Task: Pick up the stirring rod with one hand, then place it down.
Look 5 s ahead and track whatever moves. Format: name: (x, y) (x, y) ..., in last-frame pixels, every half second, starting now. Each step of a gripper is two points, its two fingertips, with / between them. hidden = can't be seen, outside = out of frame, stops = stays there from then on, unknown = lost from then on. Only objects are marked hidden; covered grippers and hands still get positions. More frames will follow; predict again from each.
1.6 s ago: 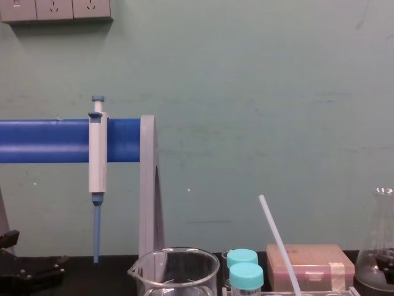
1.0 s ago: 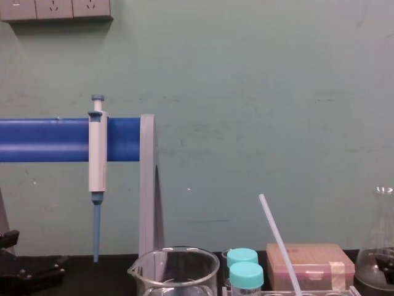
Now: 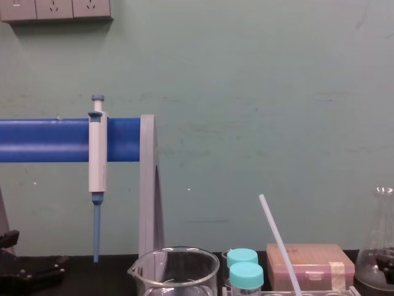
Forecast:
white translucent stirring rod: (290, 270) (290, 270) (290, 270) (290, 270) (290, 270) (289, 268) (289, 265) (288, 262) (293, 248) (304, 199) (324, 128)
right black gripper: (378, 263)/(393, 255) (335, 226)/(365, 224) (296, 200)/(339, 201) (273, 215)/(315, 214) (250, 230)/(290, 226) (250, 230)/(283, 226) (257, 226)/(280, 223) (264, 222)/(276, 220) (271, 207)/(283, 205) (284, 156)/(298, 154) (309, 83)/(324, 82)

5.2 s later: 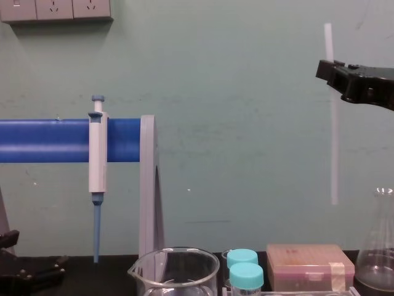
white translucent stirring rod: (334, 114) (337, 120) (337, 129) (336, 135) (335, 141) (335, 146) (335, 148) (328, 152) (315, 182) (306, 210) (302, 224)
right black gripper: (319, 69)/(335, 68) (323, 75)/(338, 74) (323, 84)/(338, 83) (321, 90)/(336, 89) (320, 96)/(334, 94) (319, 101)/(333, 99) (318, 103)/(333, 101) (311, 107)/(326, 106) (297, 138)/(312, 136) (289, 166)/(303, 164) (285, 181)/(299, 178)

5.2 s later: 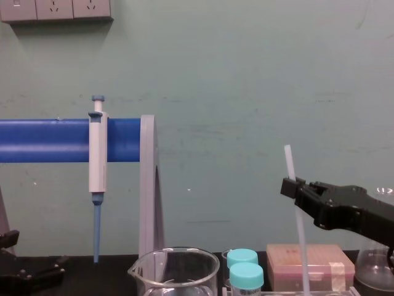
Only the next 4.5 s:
white translucent stirring rod: (300, 229) (302, 248) (303, 259) (297, 262) (291, 266) (287, 268) stops
right black gripper: (284, 187)/(297, 184) (285, 207)/(299, 205) (286, 220)/(300, 218) (279, 221)/(301, 215) (272, 222)/(302, 212) (283, 224)/(318, 213) (322, 228)/(356, 220) (361, 232)/(393, 227) stops

